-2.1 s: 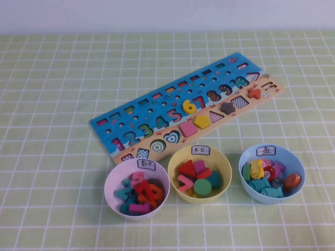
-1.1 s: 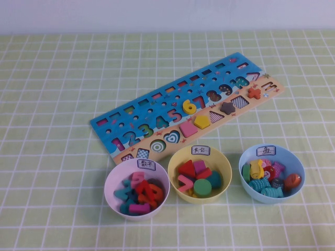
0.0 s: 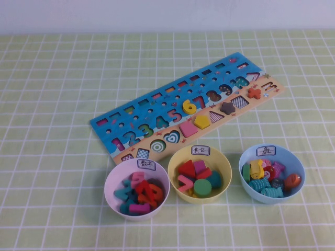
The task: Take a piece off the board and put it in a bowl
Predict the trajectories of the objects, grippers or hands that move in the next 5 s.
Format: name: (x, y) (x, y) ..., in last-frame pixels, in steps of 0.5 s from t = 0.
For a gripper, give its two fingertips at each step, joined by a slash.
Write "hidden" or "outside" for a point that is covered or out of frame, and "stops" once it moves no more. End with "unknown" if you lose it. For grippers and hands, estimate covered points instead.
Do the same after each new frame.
robot's right gripper: outside outside outside outside (333, 40)/(333, 40) (284, 46)/(284, 46) (252, 89)/(272, 82) (241, 92)/(259, 85) (241, 94)/(258, 87) (242, 94)/(257, 88) (243, 85)/(258, 78)

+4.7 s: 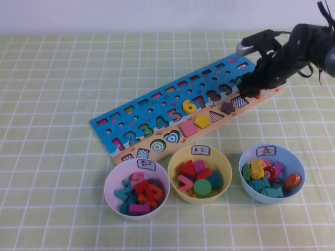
orange cross-shaped piece: (254, 93) (254, 93) (254, 93) (254, 93) (253, 87) (254, 77) (220, 73) (202, 145) (199, 170) stops
robot's right gripper: (242, 93)/(257, 87) (247, 96)/(263, 89) (244, 95)/(259, 89) (245, 96)/(258, 91) (246, 91)/(257, 87) (248, 78)/(259, 74) (210, 61)/(221, 55) (195, 163)/(200, 151) (190, 172)/(200, 154) (196, 139)/(196, 139) (286, 172)/(286, 172)

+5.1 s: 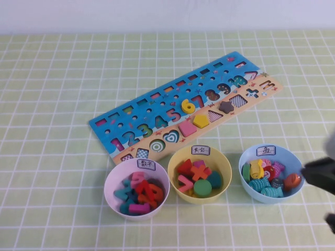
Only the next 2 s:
robot's right gripper: (308, 177)/(308, 177) outside outside outside outside

